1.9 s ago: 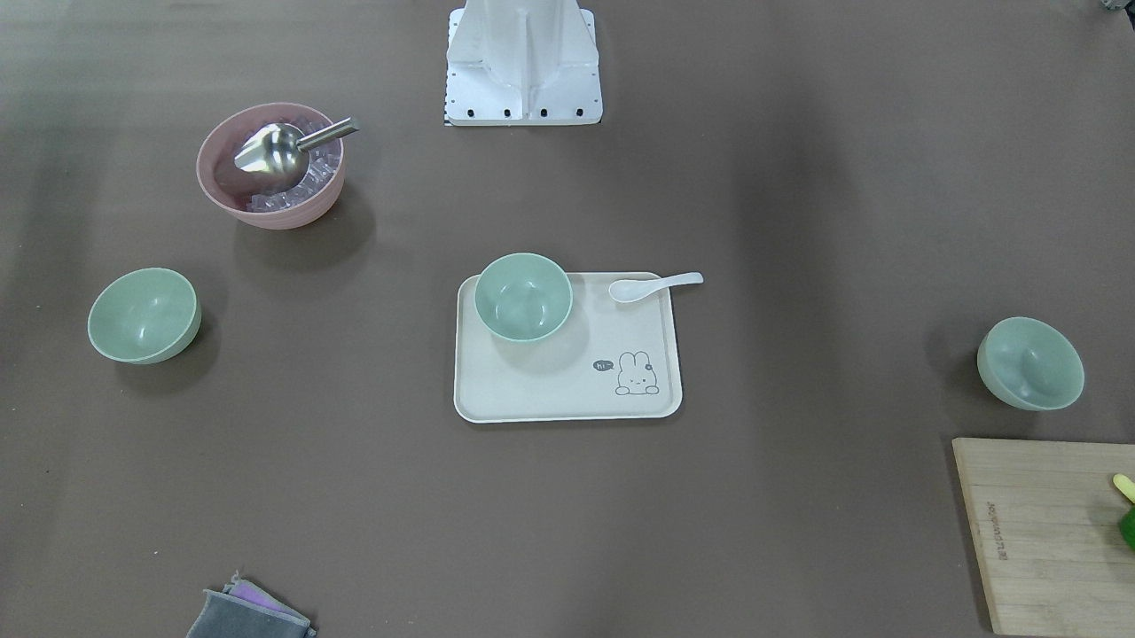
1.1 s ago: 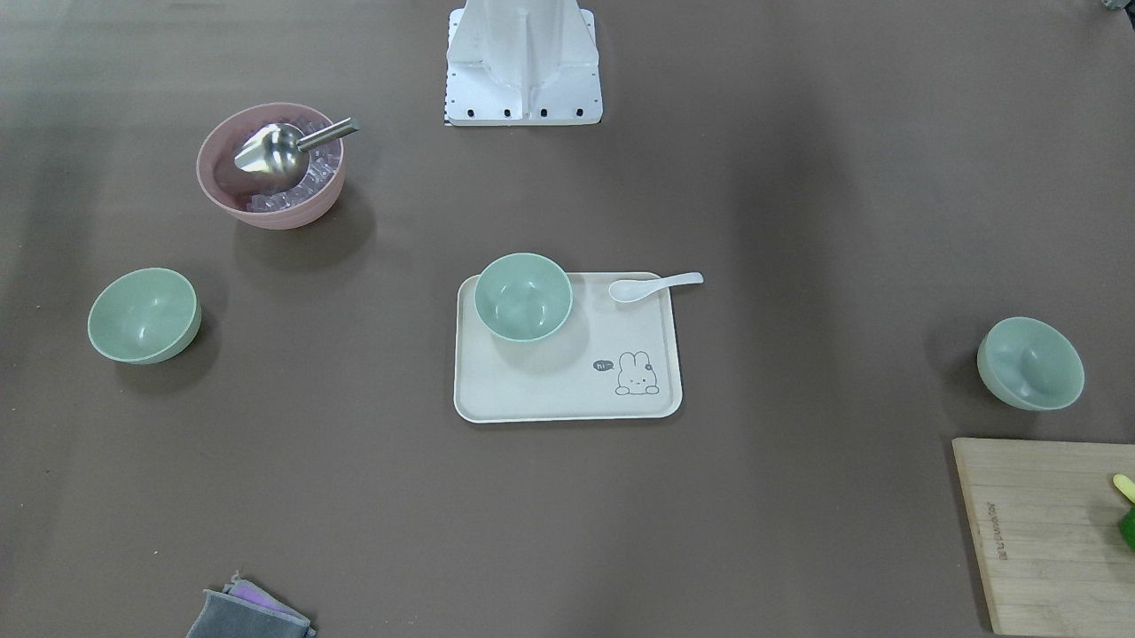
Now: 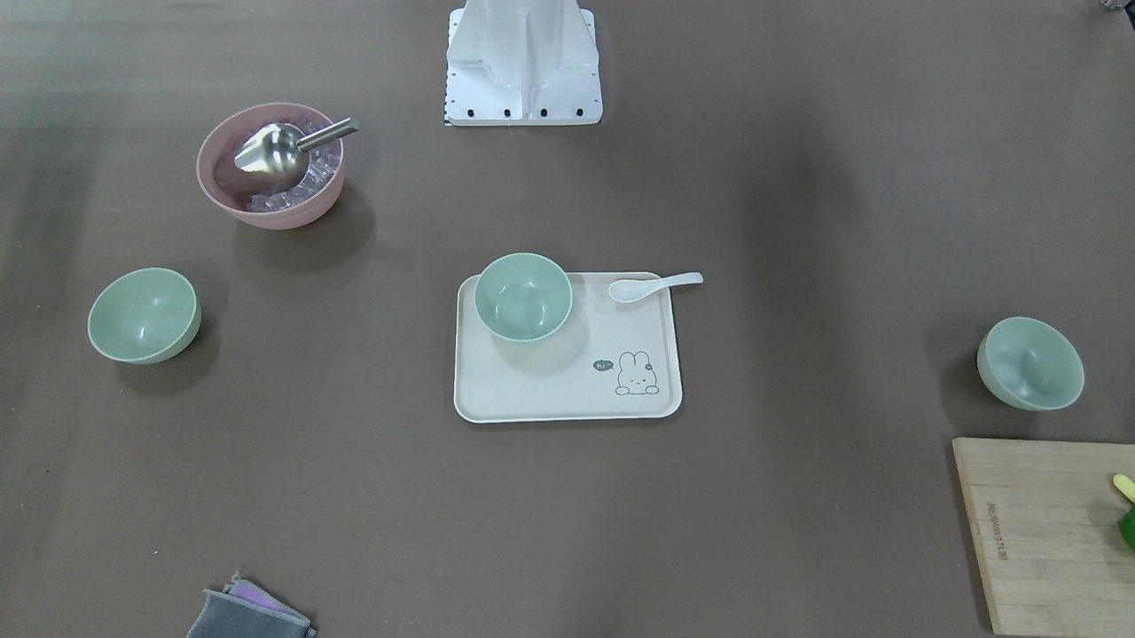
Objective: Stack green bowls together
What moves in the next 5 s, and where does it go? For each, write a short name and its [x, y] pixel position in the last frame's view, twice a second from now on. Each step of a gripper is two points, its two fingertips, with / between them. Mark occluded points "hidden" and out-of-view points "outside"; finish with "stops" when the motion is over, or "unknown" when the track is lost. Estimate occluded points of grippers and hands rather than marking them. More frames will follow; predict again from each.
green bowl: [1030, 363] [1030, 363] [1030, 363] [1030, 363] [1030, 363] [1030, 363] [1030, 363] [1029, 363] [1023, 362] [1008, 363] [954, 364]
robot's left gripper: outside outside outside outside/[1100, 334] outside/[1075, 341] [1116, 359]/[1062, 349] [1094, 362]/[1069, 358] [1080, 366]/[1057, 362] [1073, 368]/[1061, 366] [1061, 374]/[1058, 374] [1021, 379]/[1018, 378]
robot's right gripper: outside outside outside [46, 326]/outside stops

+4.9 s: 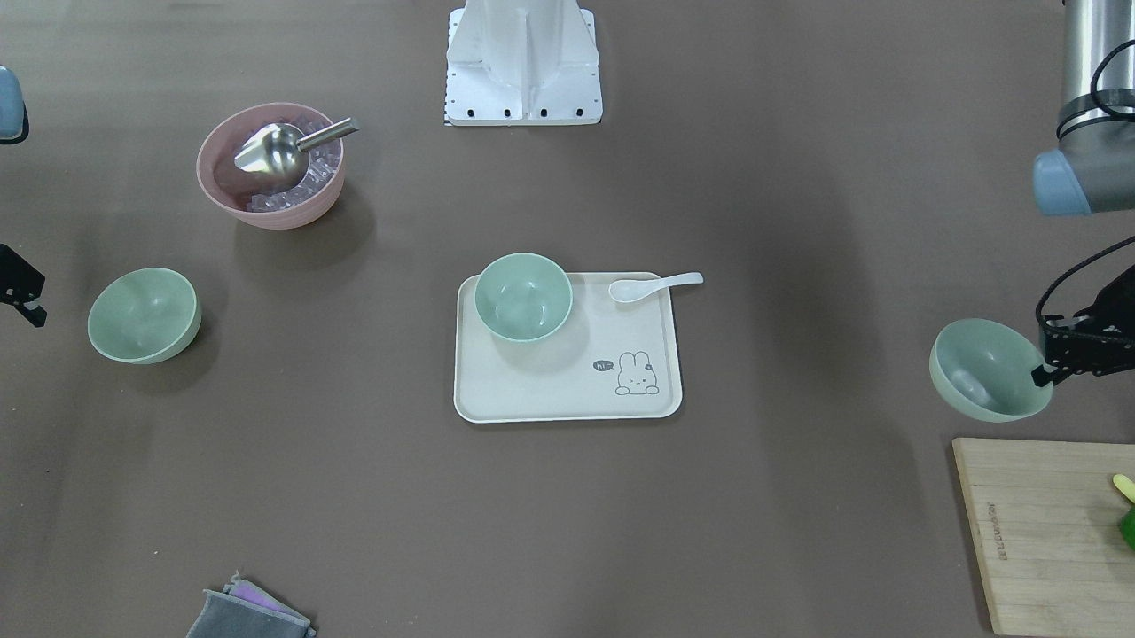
green bowl: [991, 370] [847, 344] [703, 318] [581, 297] [539, 291] [520, 288] stops
robot's left gripper: [1042, 382]/[1038, 381] [905, 362]/[902, 362] [742, 331]/[739, 331] [623, 284]/[620, 285] [573, 279]/[570, 280] [568, 275]/[565, 276] [564, 272]/[561, 273] [567, 274]/[564, 274] [571, 277]/[569, 278] stops

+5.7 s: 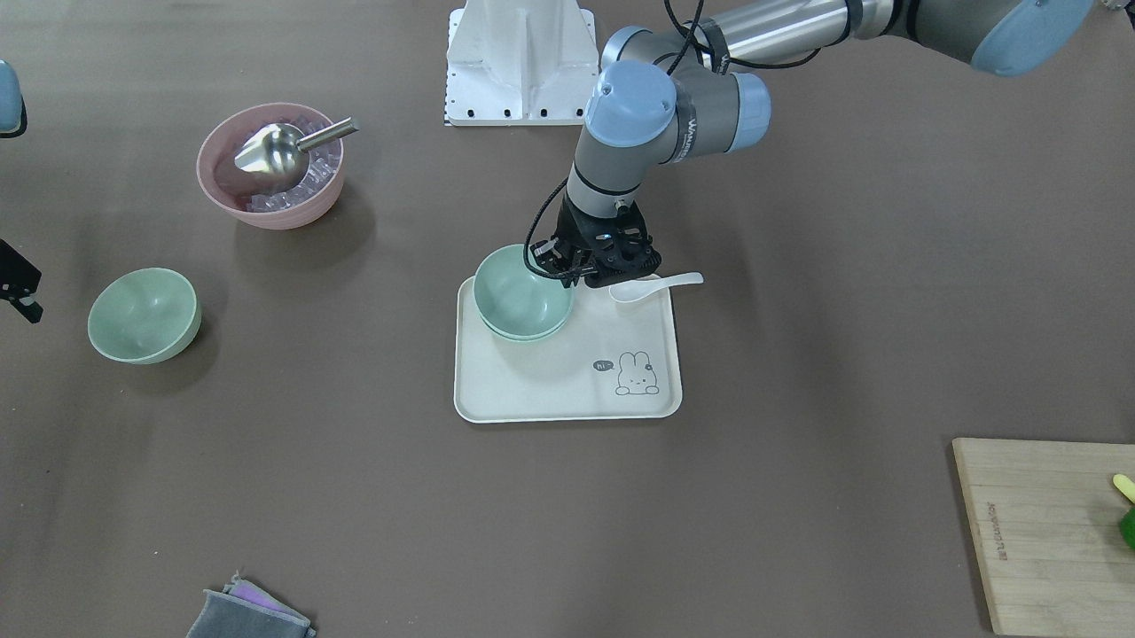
robot's left gripper: [571, 284]/[568, 285] [584, 280]/[555, 286] [608, 255]/[548, 264] [753, 236]/[687, 241] [1068, 262]/[981, 261] outside outside outside stops
robot's right gripper: [43, 319]/outside [44, 319]/outside [44, 319]/outside [45, 318]/outside [46, 318]/outside [72, 322]/outside [111, 336]/[38, 344] [124, 325]/[58, 331] [118, 322]/[81, 326] [123, 320]/[94, 324] [118, 318]/[115, 318]

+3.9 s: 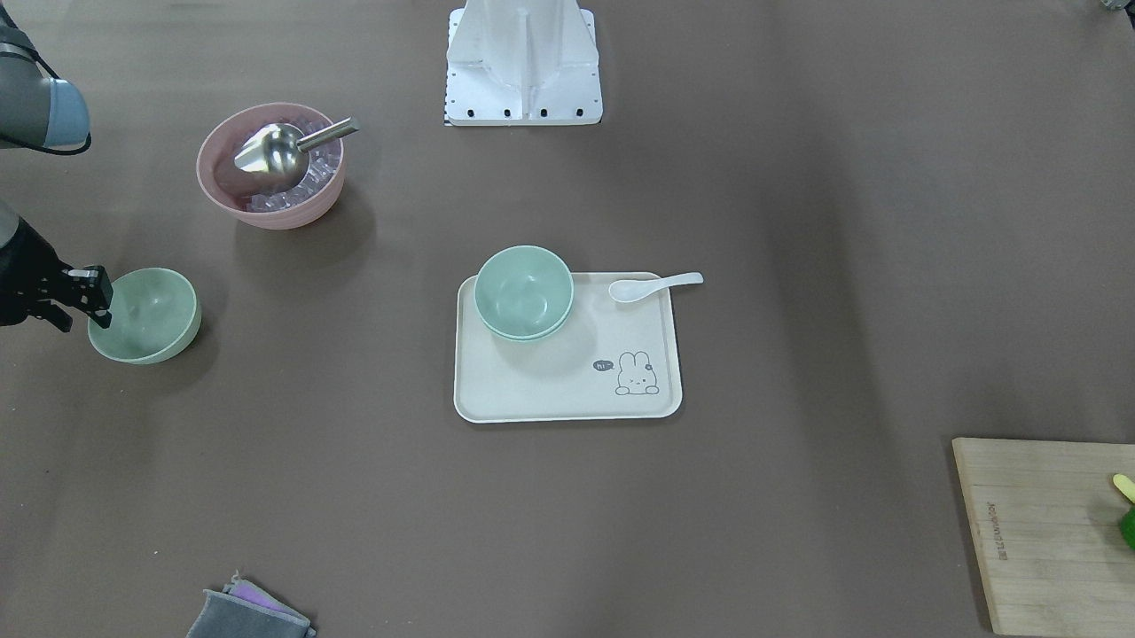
green bowl: [144, 315] [151, 312] [158, 308] [200, 307] [279, 307] [357, 307] [435, 291] [512, 275] [528, 274] stops
robot's right gripper: [118, 322]/[76, 327] [122, 321]/[92, 324] [122, 319]/[107, 321] [127, 317]/[124, 318] [214, 333]/[211, 333] [389, 296]/[386, 296] [474, 280]/[471, 280] [485, 279]/[482, 279] stops

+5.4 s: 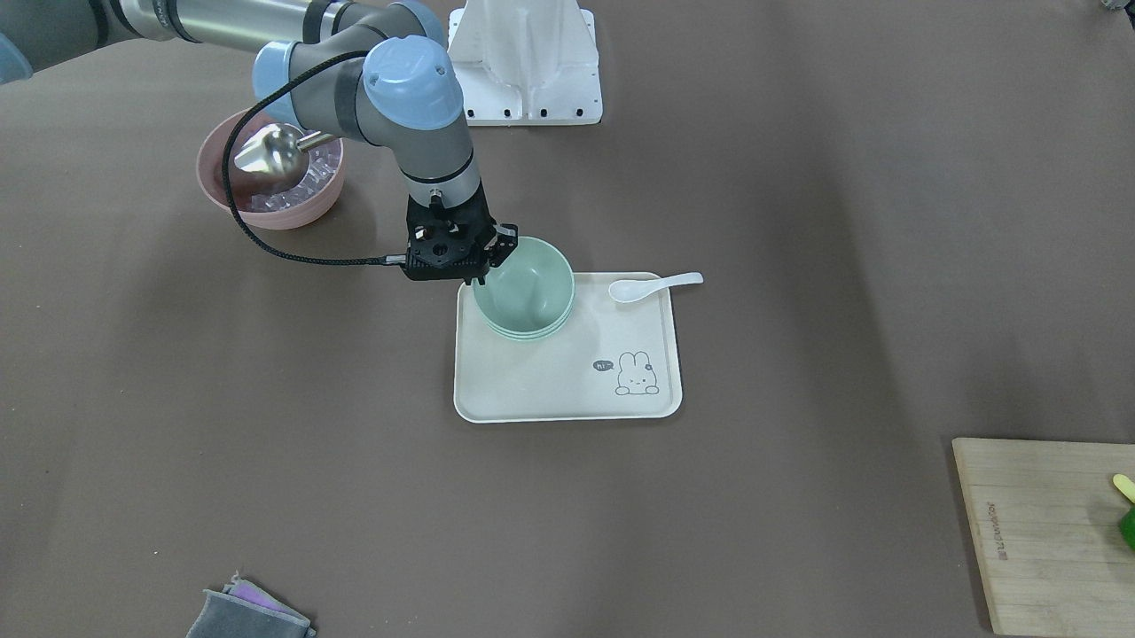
robot's right gripper: [490, 283]/[477, 284] [515, 277]/[452, 281] [461, 303]/[391, 310] [327, 312]/[248, 322] [119, 299]/[27, 315] outside outside stops

